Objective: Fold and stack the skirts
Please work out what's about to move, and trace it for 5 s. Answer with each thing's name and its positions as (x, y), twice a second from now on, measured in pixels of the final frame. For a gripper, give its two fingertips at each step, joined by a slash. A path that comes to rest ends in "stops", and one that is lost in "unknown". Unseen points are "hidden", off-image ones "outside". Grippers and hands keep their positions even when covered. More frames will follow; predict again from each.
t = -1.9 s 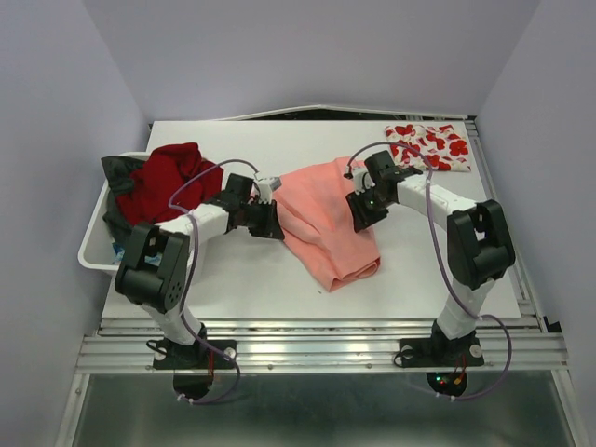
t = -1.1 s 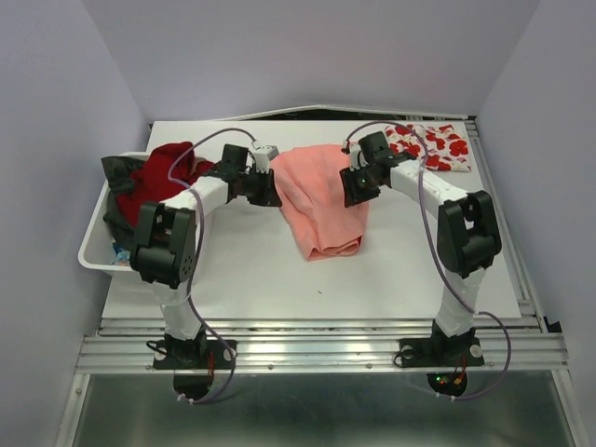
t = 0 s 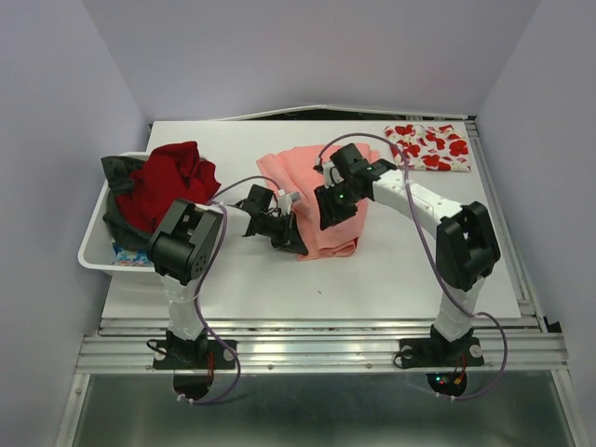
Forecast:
robot's left gripper: (306, 252)/(306, 252) (302, 251)/(302, 251) (302, 248)/(302, 248) (300, 244)/(301, 244) (298, 247)/(298, 247) (305, 244)/(306, 244) (309, 243)/(310, 243) (306, 244)/(306, 244) (303, 235)/(304, 235) (295, 244)/(295, 244) (294, 243)/(295, 243)
robot's right gripper: (320, 228)/(329, 224) (315, 237)/(328, 231) (314, 238)/(325, 233) (312, 235)/(325, 229) (304, 235)/(315, 230) (316, 233)/(318, 232) (313, 223)/(313, 223) (304, 239)/(304, 239) (304, 230)/(304, 230) (303, 226)/(303, 226) (297, 231)/(297, 231)

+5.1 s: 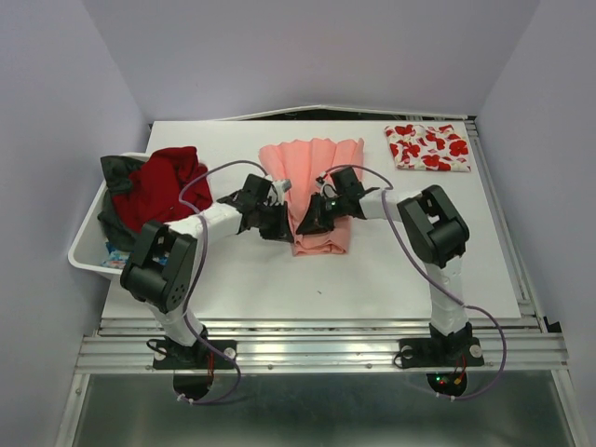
salmon pink skirt: (315, 190) (317, 191) (321, 196) (325, 200) (327, 200) (326, 201) (325, 203) (324, 204) (324, 205) (323, 208) (321, 217)
robot's left gripper: (292, 240)/(293, 240) (299, 221)/(299, 222) (299, 239)/(300, 239) (298, 225)/(299, 225) (303, 194)/(303, 194) (286, 197)/(295, 199) (280, 221)/(287, 251) (292, 240)/(287, 268) (312, 236)/(308, 257) (305, 255)/(304, 259) (308, 265)/(308, 265)
robot's right gripper: (296, 233)/(297, 234) (296, 199)/(308, 201) (320, 235)/(327, 236) (323, 240)/(332, 239) (323, 211)/(334, 208) (326, 225)/(336, 222) (321, 248)/(329, 245) (320, 259)/(327, 258) (319, 259)/(326, 259) (320, 260)/(325, 260) (319, 217)/(327, 215)

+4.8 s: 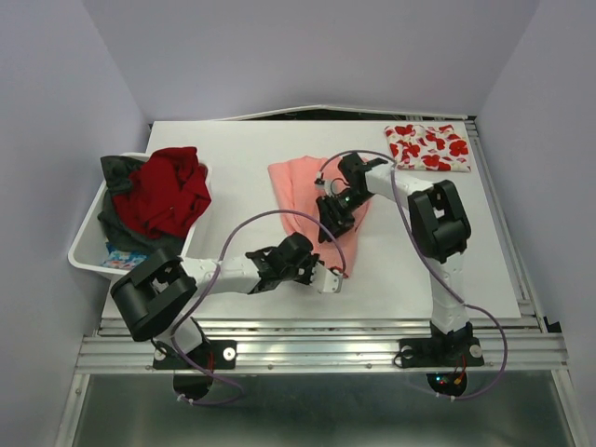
salmon pink skirt: (320, 211) (322, 226) (321, 233) (309, 247) (301, 254) (302, 250) (304, 248) (304, 247) (304, 246) (307, 233) (313, 214)
robot's left gripper: (307, 261)/(307, 261) (302, 278)/(302, 279) (302, 282)/(302, 283) (313, 249)/(313, 251) (296, 232)/(296, 233) (297, 227)/(297, 228) (299, 224)/(302, 229) (285, 184)/(298, 199) (294, 229)/(299, 233) (300, 217)/(308, 219) (272, 169)/(298, 183)
robot's right gripper: (318, 240)/(327, 239) (313, 192)/(323, 187) (324, 193)/(336, 185) (313, 225)/(315, 223) (312, 235)/(313, 233) (313, 236)/(314, 234) (343, 208)/(350, 205) (341, 204)/(348, 199) (318, 243)/(320, 242) (333, 233)/(335, 232) (342, 194)/(366, 188)

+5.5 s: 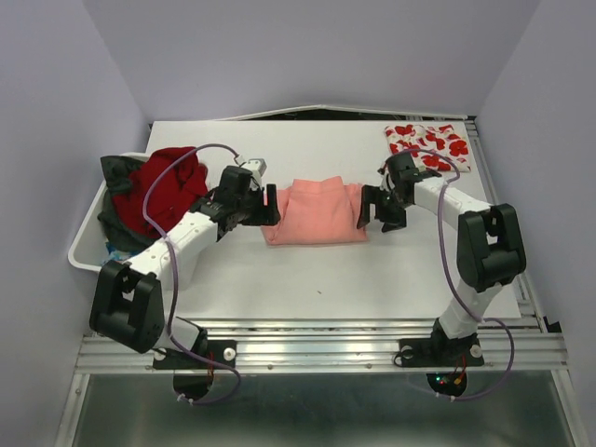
salmon pink skirt: (315, 212) (314, 212) (313, 207) (325, 195) (354, 171) (389, 134) (407, 141) (414, 145) stops
robot's left gripper: (256, 216)/(280, 216) (250, 227)/(277, 221) (264, 226)/(287, 221) (289, 216)/(291, 216) (324, 182)/(327, 182) (357, 138)/(359, 138) (372, 151)/(395, 157) (347, 160)/(370, 166) (303, 164)/(329, 172) (242, 152)/(273, 167) (231, 201)/(258, 218)
robot's right gripper: (356, 225)/(380, 229) (343, 222)/(364, 229) (338, 216)/(354, 222) (351, 205)/(352, 205) (381, 176)/(382, 176) (419, 140)/(421, 139) (459, 142)/(461, 142) (454, 154)/(456, 154) (449, 144)/(479, 145) (437, 137)/(468, 136) (396, 227)/(420, 224)

